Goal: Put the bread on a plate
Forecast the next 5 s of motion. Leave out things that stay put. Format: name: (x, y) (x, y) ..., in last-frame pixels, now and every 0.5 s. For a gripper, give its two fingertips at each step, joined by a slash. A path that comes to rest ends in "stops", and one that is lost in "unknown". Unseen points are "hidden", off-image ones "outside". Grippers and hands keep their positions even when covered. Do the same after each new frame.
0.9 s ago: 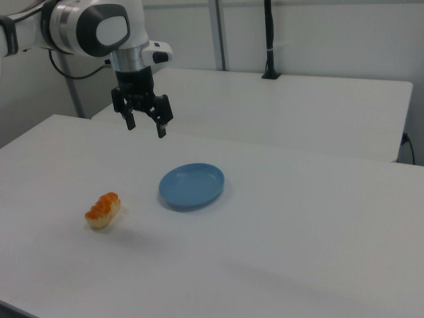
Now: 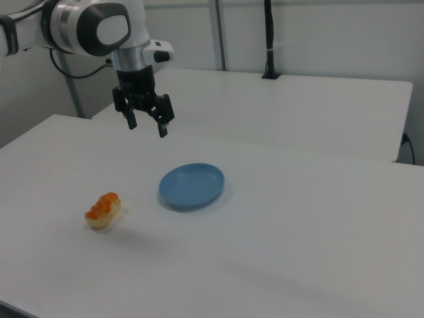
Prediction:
orange-topped bread roll: (103, 210) (103, 210) (103, 210) (103, 210) (103, 210) (103, 210) (103, 210) (102, 210) (131, 188) (159, 165) (176, 166)
gripper: (164, 135)/(136, 129) (164, 135)/(136, 129) (154, 140)/(126, 134) (127, 159)/(101, 153) (112, 183)/(85, 179) (111, 206)/(85, 203) (115, 214)/(90, 213) (109, 216)/(98, 215) (131, 181)/(120, 181) (164, 161)/(151, 161) (192, 176)/(178, 175)

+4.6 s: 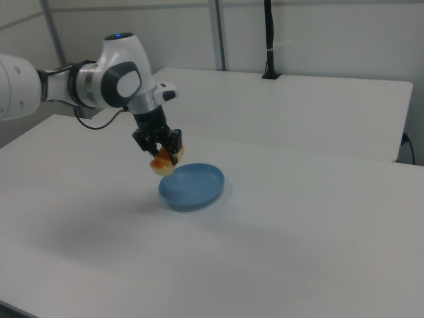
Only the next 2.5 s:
orange-topped bread roll: (167, 159) (179, 169) (191, 178) (196, 182) stops
gripper: (177, 164)/(162, 163) (195, 179)/(180, 178) (203, 179)/(180, 179) (201, 162)/(177, 161) (165, 128)/(139, 123) (145, 125)/(118, 118)

